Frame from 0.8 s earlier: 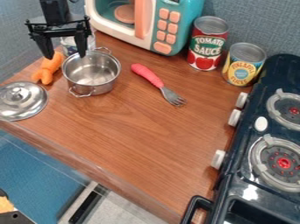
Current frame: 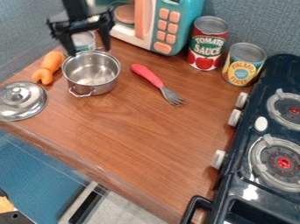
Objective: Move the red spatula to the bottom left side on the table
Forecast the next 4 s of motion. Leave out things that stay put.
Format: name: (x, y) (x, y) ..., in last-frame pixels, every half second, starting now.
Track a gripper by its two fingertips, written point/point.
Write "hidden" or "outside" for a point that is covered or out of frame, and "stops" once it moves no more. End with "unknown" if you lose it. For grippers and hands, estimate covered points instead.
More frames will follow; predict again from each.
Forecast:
red-handled fork-like spatula: (158, 85) (158, 85) (158, 85) (158, 85) (160, 83) (163, 81) (166, 79) (126, 96) (85, 114)
black robot gripper: (73, 56)/(107, 50) (112, 60)/(141, 50) (135, 78)/(162, 70) (141, 87)/(165, 80) (142, 84)/(165, 77) (145, 80)/(165, 74) (148, 76)/(166, 71) (106, 94)/(125, 88) (64, 112)/(83, 105)

